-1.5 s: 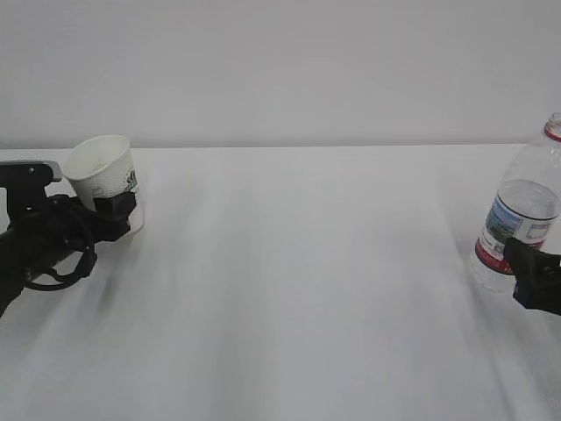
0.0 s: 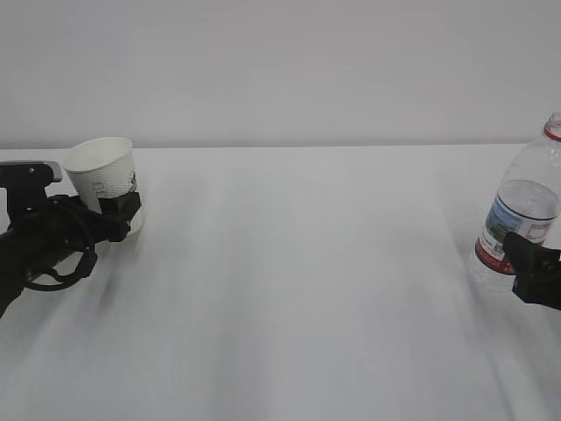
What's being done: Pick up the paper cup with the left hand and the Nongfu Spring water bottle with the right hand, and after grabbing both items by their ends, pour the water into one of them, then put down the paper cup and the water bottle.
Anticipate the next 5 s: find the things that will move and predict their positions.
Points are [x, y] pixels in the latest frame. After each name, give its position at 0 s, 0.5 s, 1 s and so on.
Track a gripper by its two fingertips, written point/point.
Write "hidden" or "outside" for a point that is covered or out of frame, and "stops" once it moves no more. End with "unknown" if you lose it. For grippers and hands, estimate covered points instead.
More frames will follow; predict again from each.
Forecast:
white paper cup: [106, 187] [105, 189] [103, 193] [105, 195] [107, 198] stops
robot's left gripper: [94, 200]/[132, 199] [93, 205]/[131, 204] [93, 210]/[132, 209] [96, 213]/[138, 208] [93, 230]/[135, 224] [85, 238]/[128, 233] [73, 244]/[116, 239] [68, 234]/[109, 230] [60, 182]/[101, 183] [18, 109]/[63, 111] outside/[5, 133]
robot's right gripper: [513, 245]/outside [516, 244]/outside [517, 244]/outside [517, 244]/outside [517, 244]/outside [518, 248]/outside [529, 285]/outside [549, 244]/outside outside outside outside

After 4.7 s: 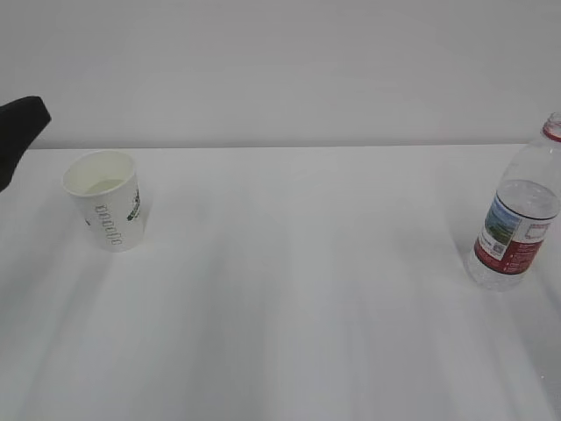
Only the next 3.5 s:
robot's left gripper: outside/[39, 106] outside outside outside stops

